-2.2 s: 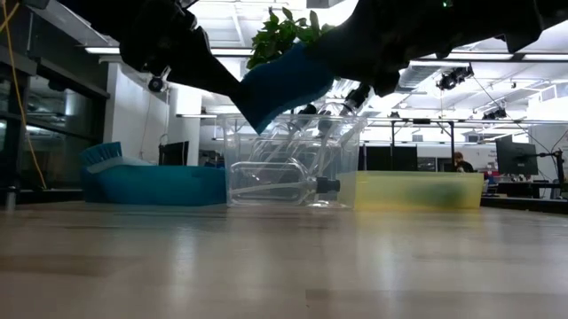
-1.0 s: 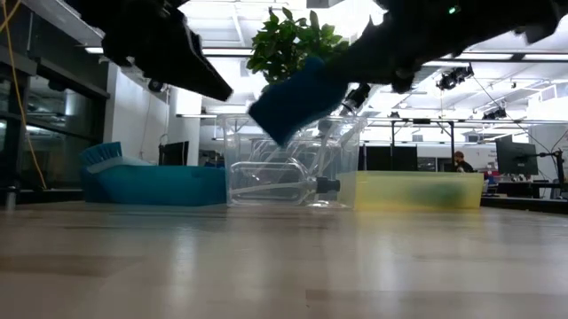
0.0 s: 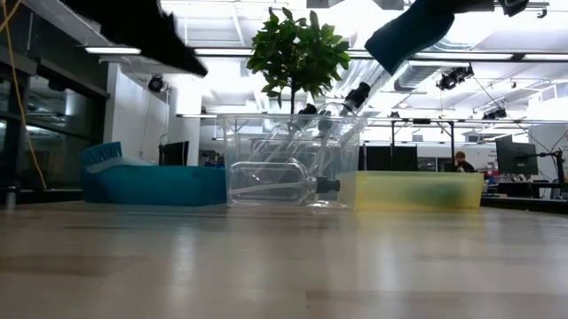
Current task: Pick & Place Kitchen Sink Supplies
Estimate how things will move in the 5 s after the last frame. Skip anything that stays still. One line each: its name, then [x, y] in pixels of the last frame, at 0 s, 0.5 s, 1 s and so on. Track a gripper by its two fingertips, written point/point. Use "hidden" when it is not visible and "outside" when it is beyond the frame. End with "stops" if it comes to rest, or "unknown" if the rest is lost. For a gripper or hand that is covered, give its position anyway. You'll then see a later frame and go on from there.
blue sponge: [410, 32] [405, 35] [411, 61] [417, 87] [419, 113] [409, 135] [400, 155] [401, 166] [405, 172] [406, 171] [405, 184]
robot's left gripper: [201, 60]/[197, 55] [261, 23]/[253, 2] [228, 46]/[217, 27] [179, 26]/[164, 4] [170, 23]/[151, 1] [163, 15]/outside [154, 15]/outside stops
robot's right gripper: [429, 8]/[429, 8] [421, 14]/[421, 14] [421, 7]/[421, 7] [417, 56]/[418, 56] [421, 105]/[421, 105] [401, 126]/[401, 126] [401, 140]/[401, 140] [401, 156]/[401, 156] [405, 161]/[403, 157] [407, 166]/[401, 152] [405, 158]/[401, 143]

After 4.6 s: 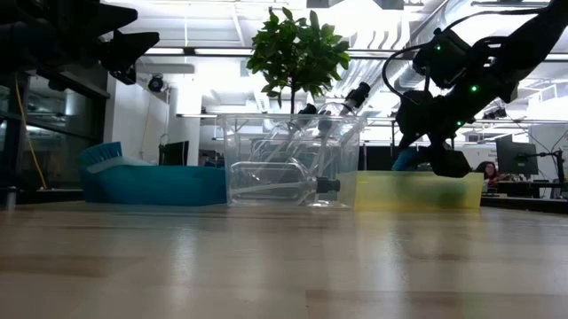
blue sponge: [406, 171] [405, 187] stops
robot's left gripper: [153, 18]/outside [153, 18]/outside [153, 18]/outside [151, 21]/outside [147, 20]/outside [150, 30]/[129, 3] [87, 109]/[73, 84] outside outside outside outside
robot's right gripper: [406, 165]/[400, 151] [405, 156]/[401, 140] [410, 138]/[410, 121] [398, 130]/[404, 115] [380, 116]/[388, 110] [396, 121]/[401, 123] [398, 117]/[404, 120] stops

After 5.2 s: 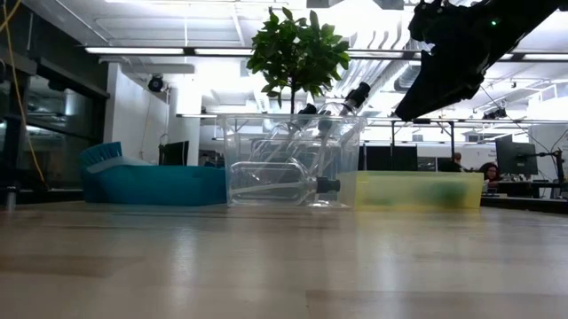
blue sponge: hidden hidden hidden [210, 12] [227, 9] [247, 7] [255, 8] [258, 8] [258, 8] [259, 10] [268, 12]
robot's left gripper: outside outside [58, 75]/[58, 75] outside outside outside outside outside outside outside outside
robot's right gripper: [396, 115]/[401, 119] [396, 115]/[401, 119] [391, 110]/[397, 115] [355, 77]/[360, 85] [307, 76]/[318, 79] [285, 46]/[300, 50] [270, 26]/[285, 31] [259, 7]/[275, 14] [262, 5]/[274, 10] [268, 13]/[269, 13] [277, 21]/[277, 21]

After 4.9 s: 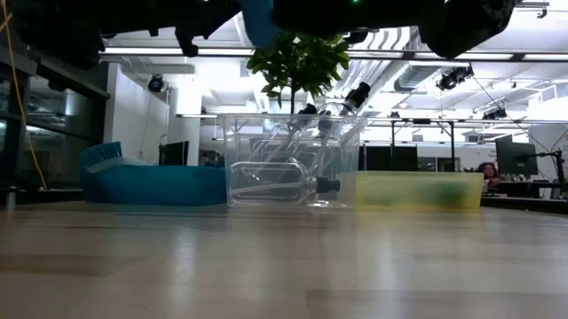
blue sponge: [262, 12] [291, 11] [376, 40] [405, 82] [397, 132] [390, 167] [387, 172] [386, 172] [387, 174] [389, 180] [390, 187]
robot's left gripper: outside outside outside [171, 4]/outside outside [177, 16]/outside outside outside [143, 32]/[121, 13] [144, 43]/[121, 22] [144, 59]/[121, 39]
robot's right gripper: [273, 19]/[274, 19] [301, 9]/[301, 9] [396, 23]/[396, 23] [429, 69]/[429, 69] [410, 124]/[410, 124] [403, 156]/[403, 156] [399, 162]/[399, 162] [398, 162]/[398, 162] [398, 163]/[398, 164] [391, 145]/[399, 153] [389, 84]/[394, 97]

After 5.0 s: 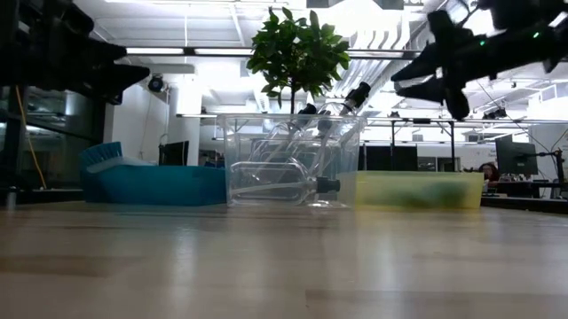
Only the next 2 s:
robot's left gripper: [144, 59]/[121, 39] [143, 70]/[120, 51] stops
robot's right gripper: [389, 84]/[394, 97] [389, 78]/[396, 89] [403, 59]/[403, 75] [406, 63]/[407, 75] [406, 91]/[407, 94]

